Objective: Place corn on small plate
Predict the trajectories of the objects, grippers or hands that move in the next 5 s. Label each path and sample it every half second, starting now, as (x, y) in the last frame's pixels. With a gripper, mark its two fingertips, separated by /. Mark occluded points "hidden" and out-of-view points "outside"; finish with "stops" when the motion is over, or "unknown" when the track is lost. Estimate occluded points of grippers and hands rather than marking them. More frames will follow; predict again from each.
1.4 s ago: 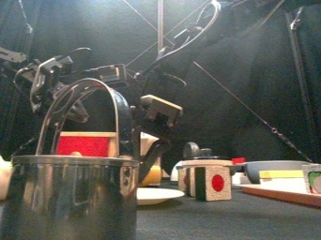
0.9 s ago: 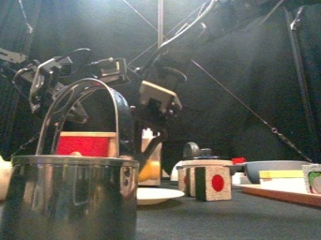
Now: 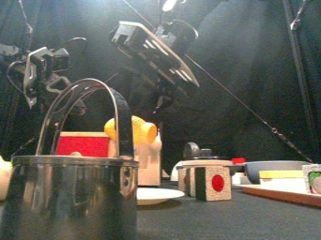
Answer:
yellow toy corn: (130, 130) (146, 118) (147, 122) (157, 154) (149, 166) (146, 172) (147, 175) (147, 177) stops
left gripper: (75, 116)/(84, 112) (59, 120)/(75, 113) (50, 119)/(72, 109) stops
right gripper: (119, 119)/(146, 125) (126, 109)/(160, 117) (128, 114)/(163, 123) (138, 148)/(173, 156) (131, 161)/(166, 172) (128, 169)/(162, 181) (127, 170)/(166, 184) (125, 171)/(170, 188) (124, 171)/(171, 189) (124, 171)/(170, 188) (124, 171)/(169, 187)

